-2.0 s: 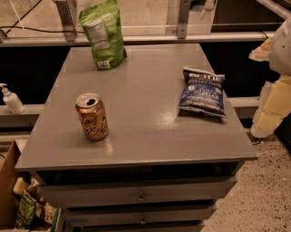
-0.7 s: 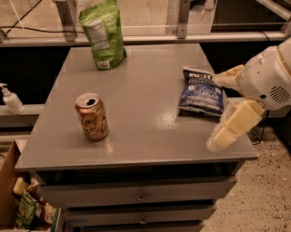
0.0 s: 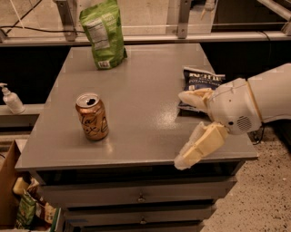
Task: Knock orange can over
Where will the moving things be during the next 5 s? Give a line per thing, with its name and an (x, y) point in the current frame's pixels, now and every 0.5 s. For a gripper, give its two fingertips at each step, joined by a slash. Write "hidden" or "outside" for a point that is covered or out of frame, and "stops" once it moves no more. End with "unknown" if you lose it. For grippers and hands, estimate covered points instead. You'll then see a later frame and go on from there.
orange soda can: (92, 117) (92, 117) (92, 117) (92, 117) (92, 117) (92, 117) (92, 117) (92, 117) (92, 116) (93, 101) (95, 82)
robot gripper: (180, 96)/(178, 166) (175, 94)/(173, 165) (176, 94)/(170, 164) (161, 93)/(150, 157) (146, 92)/(129, 151) (130, 93)/(110, 149) (113, 90)/(90, 145) (93, 98)/(76, 131) (85, 101)/(72, 123) (86, 87)/(75, 109) (88, 70)/(80, 92)

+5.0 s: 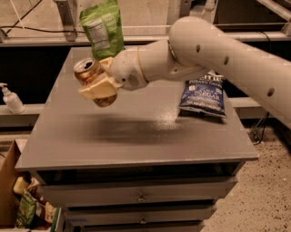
orange soda can: (95, 82) (106, 75) (116, 72) (118, 74) (113, 78) (105, 83) (101, 92) (99, 98) (97, 104) (97, 106) (95, 113)
robot gripper: (88, 70)/(80, 92) (98, 65)/(94, 87) (110, 67)/(110, 88) (114, 69)/(113, 90) (111, 73)/(109, 94) (104, 78)/(102, 100) (101, 86)/(98, 108) (99, 92)/(97, 115) (98, 98)/(95, 121) (98, 97)/(96, 125) (99, 83)/(98, 135)

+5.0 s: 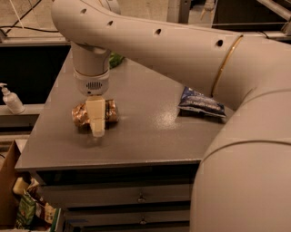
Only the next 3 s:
robot gripper: (99, 83)/(98, 135) (102, 82)/(100, 135) (113, 82)/(108, 136) (127, 83)/(117, 137) (141, 84)/(127, 137) (154, 88)/(133, 142) (166, 92)/(140, 147)

